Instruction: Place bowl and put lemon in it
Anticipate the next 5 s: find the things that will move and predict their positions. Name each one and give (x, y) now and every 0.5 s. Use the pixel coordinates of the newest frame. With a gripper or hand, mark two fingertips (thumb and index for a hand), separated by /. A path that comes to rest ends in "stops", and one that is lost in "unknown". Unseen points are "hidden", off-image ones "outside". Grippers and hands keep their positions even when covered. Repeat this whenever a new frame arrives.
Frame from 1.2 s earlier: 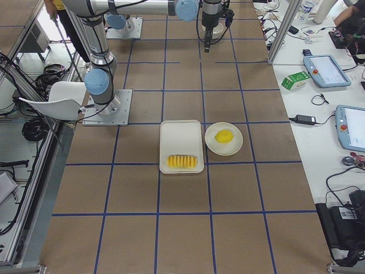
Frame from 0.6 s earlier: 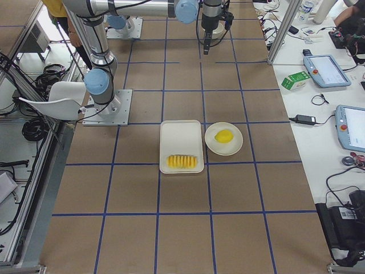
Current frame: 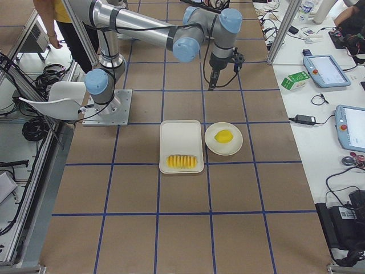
white bowl: hidden hidden hidden (213, 30) (212, 35) (211, 39) (211, 44) hidden hidden (204, 57) (204, 57)
yellow lemon: (224, 136) (224, 136) (224, 136) (224, 136) (223, 131) (222, 125) (221, 120) (219, 103) (217, 85) (214, 68) (210, 62)
left gripper (near arm): (210, 91)/(213, 86) (216, 107)/(218, 101) (222, 123)/(223, 117) (228, 139)/(228, 133) (227, 135)/(227, 129) (226, 130)/(226, 123) (225, 124)/(225, 118) (222, 108)/(223, 102) (219, 90)/(220, 84) (216, 74)/(217, 68) (213, 67)/(213, 61)
right gripper (far arm): (214, 28)/(214, 24) (214, 28)/(214, 24) (214, 28)/(214, 24) (214, 29)/(214, 25) (212, 32)/(213, 29) (211, 37)/(211, 33) (209, 41)/(209, 37) (206, 46)/(206, 43) (203, 49)/(203, 46) (202, 44)/(203, 40) outside
hand of person in yellow shirt: (59, 43)/(59, 49) outside outside outside outside outside (86, 62)/(90, 66) outside outside outside outside

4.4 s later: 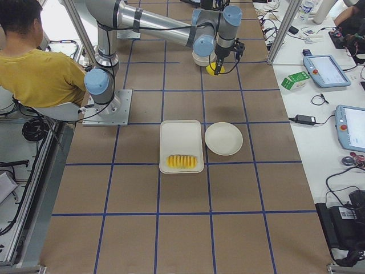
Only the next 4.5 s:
yellow lemon: (215, 69) (211, 63) (207, 57) (204, 53) (204, 56) stops
left gripper (near arm): (217, 75)/(218, 68) (213, 68)/(214, 62) (210, 61)/(210, 56) (207, 57)/(207, 52) (207, 59)/(207, 54) (206, 60)/(206, 55) (204, 58)/(204, 53) (202, 57)/(203, 52) (201, 54)/(202, 49) (201, 50)/(202, 45)

